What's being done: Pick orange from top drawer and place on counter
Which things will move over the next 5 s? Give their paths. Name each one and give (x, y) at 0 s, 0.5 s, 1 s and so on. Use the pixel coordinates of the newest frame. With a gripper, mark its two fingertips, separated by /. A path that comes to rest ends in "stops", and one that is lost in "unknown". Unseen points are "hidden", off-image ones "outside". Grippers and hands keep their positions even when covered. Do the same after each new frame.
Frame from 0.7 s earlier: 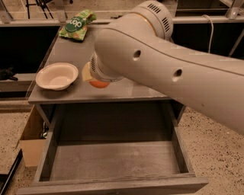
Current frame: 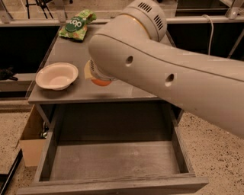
orange: (102, 75) (101, 69) (101, 62) (105, 68) stops
red soda can: hidden hidden (143, 69) (143, 69) (143, 69) (143, 69) (143, 69) (147, 68) (157, 67) (167, 65) (171, 65)
robot gripper: (90, 74)/(112, 74) (90, 68)/(112, 68) (90, 62)/(112, 62) (94, 69)/(115, 68) (96, 71)/(116, 70) (95, 71)/(116, 70) (88, 71)/(123, 68) (82, 71)/(132, 67) (88, 70)/(138, 66) (93, 69)/(145, 65) (95, 67)/(146, 63)

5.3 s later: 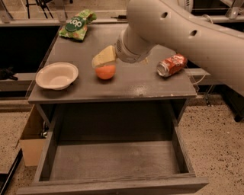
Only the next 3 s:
robot gripper: (94, 65)/(145, 62) (104, 67)/(155, 68) (109, 66)/(161, 71) (129, 73)/(152, 69) (135, 72)/(150, 65) (136, 63)/(153, 56) (145, 44)/(162, 39)

